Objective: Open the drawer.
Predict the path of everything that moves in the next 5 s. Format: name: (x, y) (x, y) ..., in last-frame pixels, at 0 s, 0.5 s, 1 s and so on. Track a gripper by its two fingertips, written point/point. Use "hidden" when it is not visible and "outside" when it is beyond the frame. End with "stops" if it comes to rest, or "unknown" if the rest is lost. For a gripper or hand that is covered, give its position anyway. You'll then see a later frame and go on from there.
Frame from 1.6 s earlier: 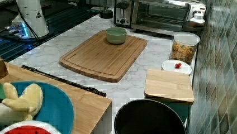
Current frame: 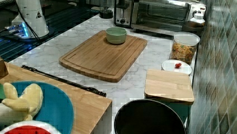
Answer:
wooden drawer with black handle: (40, 108) (40, 108) (40, 108) (40, 108) (40, 108) (40, 108) (40, 108) (40, 108) (40, 108) (40, 108) (46, 102)
black robot gripper: outside outside (68, 48)/(92, 44) (67, 54)/(90, 50) (65, 66)/(87, 60) (63, 76)/(85, 69) (62, 81)/(84, 75) (61, 87)/(84, 81) (59, 88)/(81, 83) (59, 88)/(84, 83) (67, 84)/(92, 79)

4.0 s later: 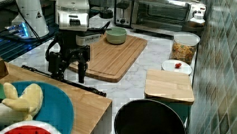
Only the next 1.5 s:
wooden drawer with black handle: (40, 108) (40, 108) (46, 102) (63, 87)
black robot gripper: (59, 88)/(81, 83) (59, 88)/(84, 83) (67, 84)/(92, 79) (86, 74)/(112, 69)

